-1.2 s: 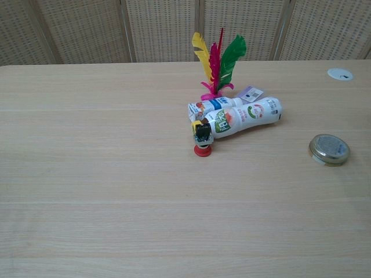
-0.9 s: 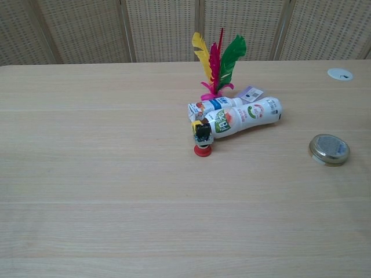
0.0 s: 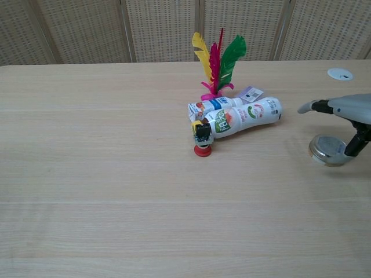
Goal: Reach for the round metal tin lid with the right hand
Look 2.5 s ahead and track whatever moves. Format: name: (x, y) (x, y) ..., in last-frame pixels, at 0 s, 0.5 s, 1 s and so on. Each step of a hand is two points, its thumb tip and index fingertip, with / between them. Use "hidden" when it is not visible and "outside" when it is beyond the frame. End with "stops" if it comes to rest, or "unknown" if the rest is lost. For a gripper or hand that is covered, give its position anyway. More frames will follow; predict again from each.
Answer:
round metal-lidded tin: (329, 151) (329, 151) (329, 152) (331, 152) (333, 120) (327, 52)
right robot hand: (328, 161)/(299, 112) (328, 166)/(302, 122) (330, 168)/(309, 132) (330, 165)/(315, 139) (333, 135)/(315, 108) (325, 71)/(305, 39)

